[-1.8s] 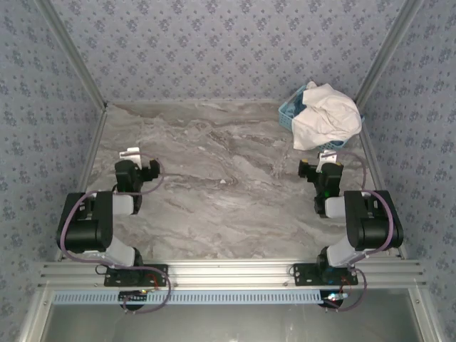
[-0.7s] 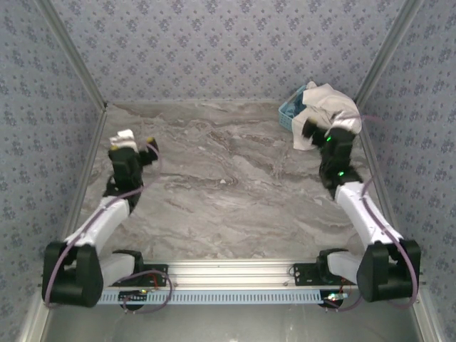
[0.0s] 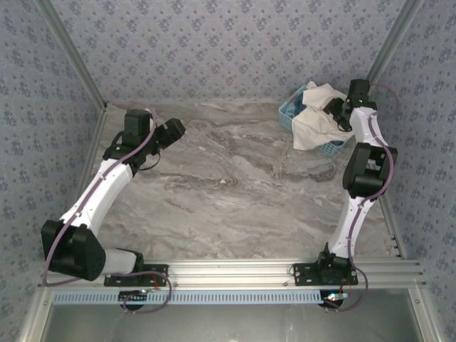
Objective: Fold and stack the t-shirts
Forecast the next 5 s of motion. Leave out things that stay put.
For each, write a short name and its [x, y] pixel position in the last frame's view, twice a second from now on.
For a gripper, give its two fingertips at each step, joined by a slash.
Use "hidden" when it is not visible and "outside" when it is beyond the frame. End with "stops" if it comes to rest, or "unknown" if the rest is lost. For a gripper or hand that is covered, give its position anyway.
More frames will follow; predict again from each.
white printed t-shirt: [325, 117] [323, 117] [307, 90] [256, 139] [209, 194] [209, 194] [216, 190] [223, 188] [218, 168] [223, 153] [219, 158]
robot's left gripper: [165, 139]/[180, 127] [167, 143]/[179, 134] [162, 146]/[174, 137] [148, 157]/[162, 147] [159, 170]/[175, 161] [169, 182]/[183, 175] [184, 168]/[198, 160] [211, 168]/[212, 168] [190, 139]/[190, 139] [170, 124]/[170, 124] [158, 135]/[169, 127]
robot's right gripper: [329, 110]/[340, 121] [336, 113]/[336, 113] [318, 51]/[319, 52] [227, 123]/[227, 123] [247, 189]/[259, 190] [250, 202]/[259, 204] [259, 185]/[259, 185] [272, 170]/[272, 170] [283, 142]/[284, 142] [316, 104]/[316, 104] [272, 96]/[282, 100]

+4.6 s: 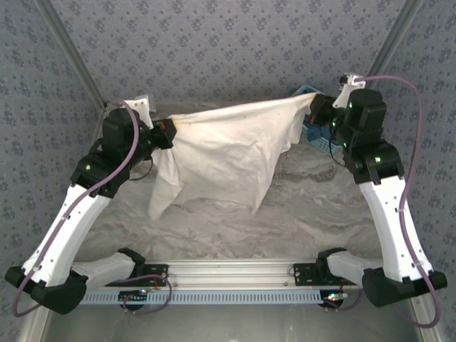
white printed t-shirt: [224, 151] [218, 160] [211, 168] [216, 168] [238, 165] [241, 164] [241, 161] [242, 157] [240, 158] [243, 166] [249, 178]
robot's left gripper: [172, 122]/[172, 122] [155, 143]/[170, 134] [165, 204]/[181, 199] [204, 208]/[204, 208] [281, 167]/[287, 166] [205, 185]/[217, 176] [195, 197]/[202, 188] [195, 180]/[195, 180] [178, 134]/[178, 134] [216, 176]/[216, 176] [193, 204]/[208, 200]
robot's right gripper: [317, 97]/[317, 97] [267, 107]/[279, 112] [225, 194]/[239, 193] [247, 203]/[258, 203] [302, 192]/[310, 197] [288, 200]/[299, 211] [287, 180]/[294, 192] [288, 173]/[288, 173] [286, 147]/[286, 147] [320, 149]/[320, 149] [332, 183]/[332, 183]

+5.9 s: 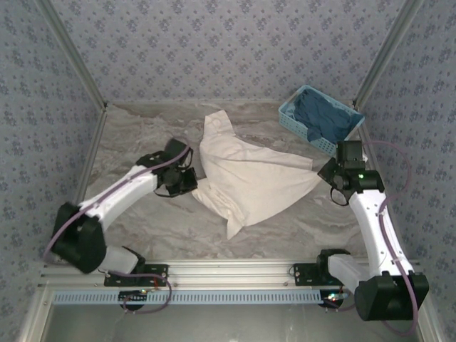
white printed t-shirt: [248, 178] [248, 173] [249, 168] [249, 165] [248, 165] [244, 162] [223, 143] [204, 131] [195, 124] [189, 62] [192, 115]
robot's left gripper: [193, 188]/[193, 188] [179, 179]/[179, 179] [195, 154]/[195, 154] [180, 177]/[192, 172] [190, 184]/[200, 180] [182, 146]/[182, 146] [113, 96]/[113, 96] [79, 53]/[79, 53] [101, 46]/[101, 46] [99, 47]/[99, 47] [158, 203]/[158, 203]
robot's right gripper: [331, 174]/[332, 175] [337, 169]/[338, 169] [335, 163]/[335, 164] [333, 167]/[333, 167] [330, 169]/[330, 170] [320, 151]/[320, 151] [317, 95]/[317, 95] [319, 63]/[319, 64] [273, 56]/[274, 57] [289, 34]/[289, 35] [270, 156]/[271, 156]

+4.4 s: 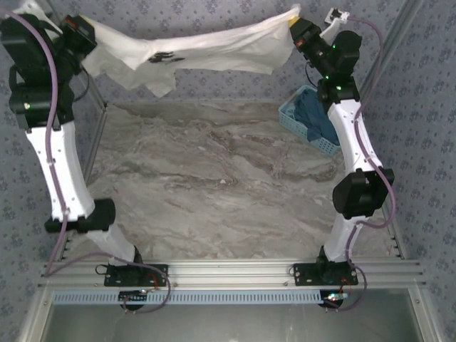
white printed t-shirt: [189, 51] [191, 105] [194, 158] [201, 163] [207, 168] [209, 168] [206, 166] [204, 164] stops
robot's left gripper: [84, 22]/[84, 22] [154, 187]/[154, 187] [157, 218]/[157, 218] [159, 225]/[159, 225] [156, 208]/[161, 199] [155, 194]/[158, 190] [142, 178]/[146, 173] [141, 169]/[148, 161] [132, 222]/[142, 210] [132, 231]/[142, 218] [145, 224]/[145, 224]
robot's right gripper: [291, 20]/[291, 21] [271, 146]/[271, 147] [283, 173]/[283, 173] [294, 181]/[294, 181] [307, 188]/[316, 194] [292, 178]/[296, 181] [280, 172]/[284, 174] [274, 155]/[279, 157] [291, 170]/[300, 177] [296, 185]/[302, 195] [293, 187]/[298, 197]

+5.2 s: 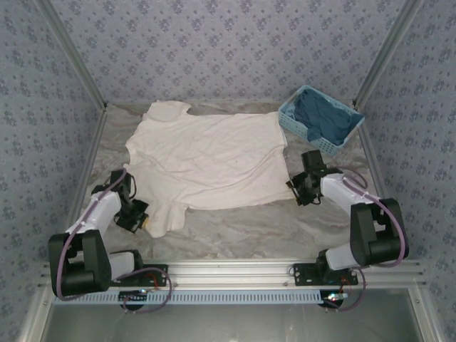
white printed t-shirt: [203, 163] [203, 165] [209, 176] [209, 170] [208, 164] [208, 161] stops
robot's left gripper: [144, 223]/[144, 223] [141, 222]/[141, 222] [137, 225]/[137, 225] [139, 201]/[139, 201] [141, 174]/[141, 174] [139, 168]/[139, 168] [143, 161]/[143, 161] [143, 158]/[143, 158] [138, 159]/[149, 152] [137, 201]/[144, 192] [136, 207]/[142, 197]
robot's right gripper: [290, 188]/[295, 198] [291, 199]/[291, 200] [300, 223]/[300, 224] [301, 214]/[301, 214] [298, 196]/[298, 197] [296, 181]/[296, 181] [296, 174]/[296, 175] [296, 169]/[296, 169] [292, 158]/[301, 166] [291, 185]/[297, 190] [294, 187]/[303, 195]

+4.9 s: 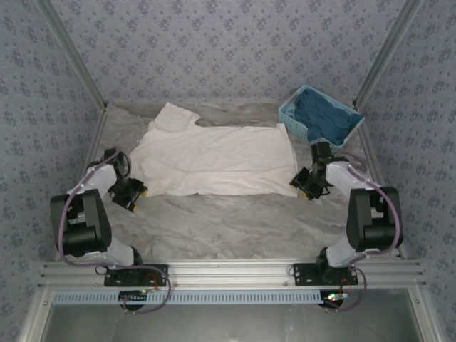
white printed t-shirt: [208, 157] [208, 157] [208, 158] [210, 165] [212, 171] stops
robot's left gripper: [137, 207]/[143, 197] [136, 198]/[140, 188] [135, 192]/[135, 192] [130, 194]/[130, 194] [126, 199]/[132, 189] [149, 191]/[154, 184] [155, 176]/[155, 176] [161, 200]/[167, 192] [170, 203]/[174, 195] [173, 197]/[173, 197] [183, 165]/[183, 165]
robot's right gripper: [293, 187]/[302, 194] [292, 191]/[298, 200] [295, 191]/[295, 192] [303, 197]/[303, 197] [302, 199]/[309, 206] [277, 181]/[285, 188] [277, 181]/[284, 187] [261, 170]/[269, 177] [253, 168]/[261, 175] [255, 170]/[262, 176] [258, 171]/[265, 178]

